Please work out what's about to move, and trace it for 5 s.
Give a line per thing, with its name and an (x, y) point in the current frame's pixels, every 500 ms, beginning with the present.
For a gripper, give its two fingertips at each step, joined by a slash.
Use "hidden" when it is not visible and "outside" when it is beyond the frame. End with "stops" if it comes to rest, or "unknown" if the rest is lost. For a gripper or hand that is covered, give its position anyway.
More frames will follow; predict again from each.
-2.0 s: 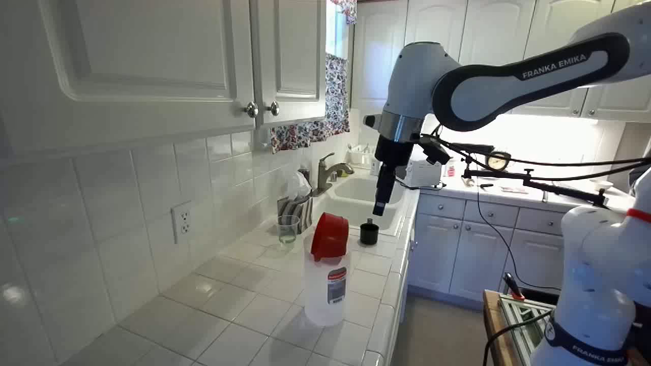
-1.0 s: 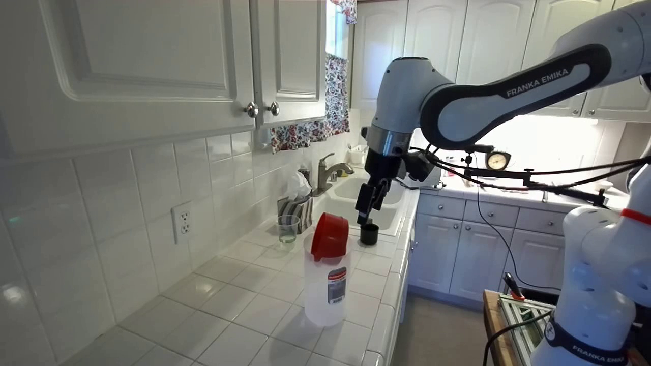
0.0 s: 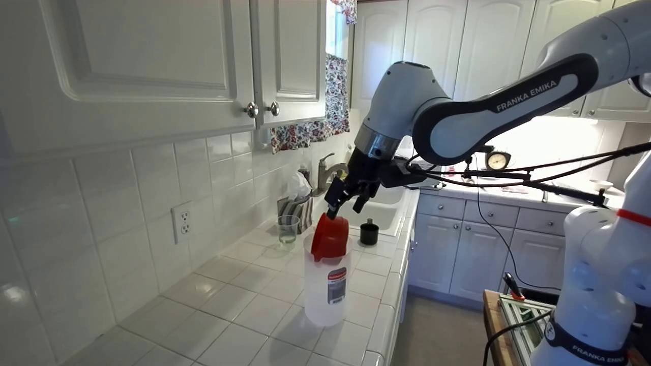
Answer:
red pitcher lid: (330, 239) (330, 239) (330, 240) (331, 239) (332, 238) (329, 233) (330, 219) (340, 203) (351, 202) (363, 204) (376, 207)
gripper: (354, 210)/(330, 217) (353, 217)/(327, 224) (353, 219)/(326, 225) (351, 222)/(323, 226) (344, 226)/(325, 229) (343, 223)/(323, 226) (339, 206)/(320, 207) (353, 189)/(334, 193) (362, 184)/(346, 190) (375, 188)/(363, 195) (388, 193)/(377, 200)

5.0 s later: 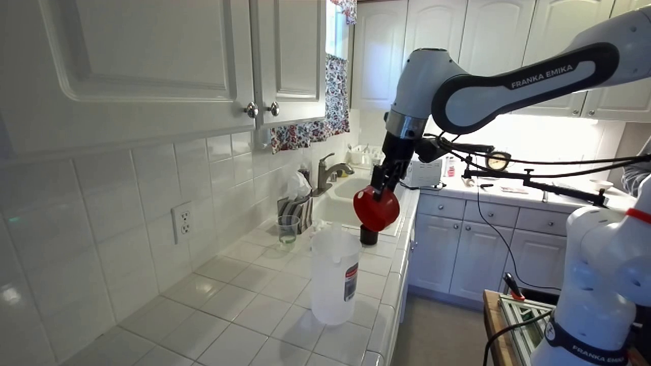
red pitcher lid: (376, 207) (384, 217) (384, 218) (381, 223) (379, 230) (379, 238) (379, 246) (378, 249) (375, 251) stops
gripper: (388, 193)/(377, 200) (394, 201)/(384, 208) (394, 203)/(384, 210) (388, 208)/(378, 215) (391, 216)/(380, 223) (391, 223)/(381, 231) (388, 234)/(378, 241) (385, 236)/(375, 244) (382, 237)/(371, 245) (381, 233)/(364, 243) (379, 230)/(362, 239)

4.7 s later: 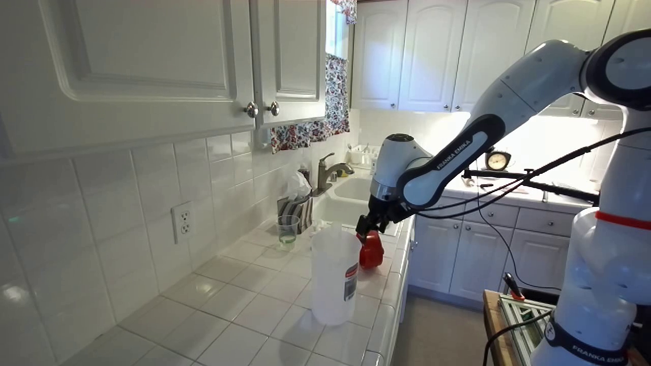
red pitcher lid: (370, 250) (369, 250) (369, 249) (368, 249) (368, 249) (369, 247) (364, 243) (361, 242) (360, 241) (359, 240) (355, 238)
gripper: (380, 231)/(362, 241) (380, 226)/(362, 235) (383, 224)/(364, 231) (382, 224)/(363, 230) (384, 228)/(364, 233) (385, 234)/(368, 237) (377, 236)/(372, 237) (374, 237)/(373, 237) (380, 230)/(366, 233) (382, 217)/(363, 224) (377, 217)/(358, 225)

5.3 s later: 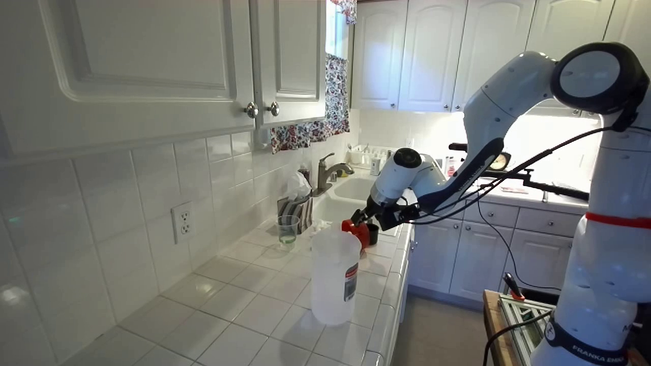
red pitcher lid: (354, 238) (354, 238) (354, 237) (354, 237) (359, 241) (368, 232) (369, 229) (368, 231) (368, 231) (368, 230) (366, 224)
gripper: (375, 218)/(355, 226) (367, 218)/(348, 226) (363, 230)/(349, 236) (359, 233)/(346, 241) (367, 237)/(358, 249) (377, 221)/(370, 236) (377, 220)/(371, 235) (376, 220)/(371, 236) (376, 220)/(371, 236) (375, 222)/(370, 238) (374, 210)/(368, 226)

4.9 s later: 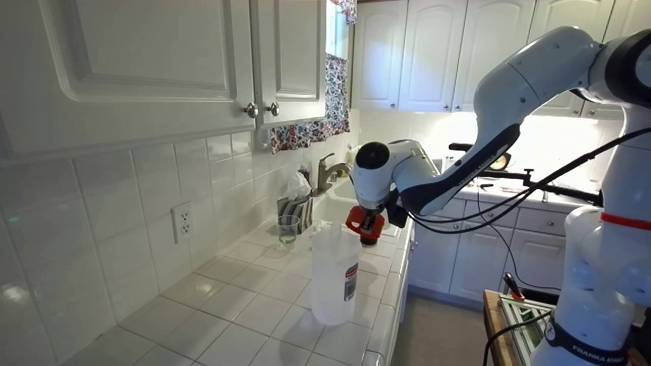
red pitcher lid: (365, 223) (372, 232) (377, 241) (377, 245) (376, 245) (375, 247) (374, 255) stops
gripper: (373, 212)/(368, 228) (380, 218)/(375, 234) (384, 233)/(381, 250) (384, 238)/(382, 255) (384, 235)/(381, 258) (385, 234)/(380, 259) (386, 235)/(378, 260) (390, 229)/(375, 248) (388, 231)/(370, 246) (386, 241)/(367, 253) (387, 241)/(368, 253)

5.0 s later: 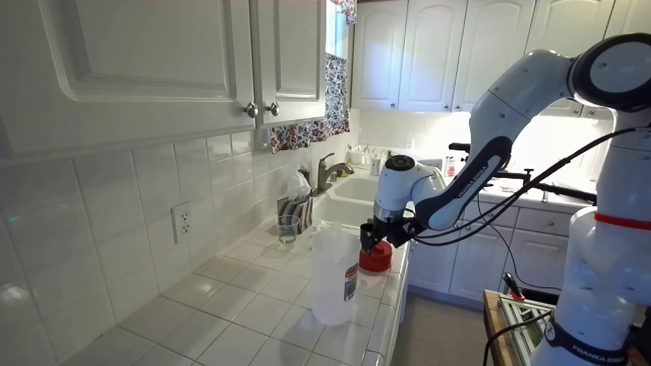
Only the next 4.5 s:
red pitcher lid: (374, 255) (374, 255) (374, 255) (373, 253) (369, 249) (366, 234) (363, 217) (359, 202) (349, 202) (341, 210)
gripper: (387, 241)/(368, 253) (389, 242)/(370, 254) (389, 241)/(370, 251) (379, 243)/(369, 247) (372, 241)/(366, 244) (372, 224)/(366, 228) (370, 205)/(364, 209) (366, 192)/(360, 196) (358, 191)/(352, 195) (350, 198)/(344, 202)

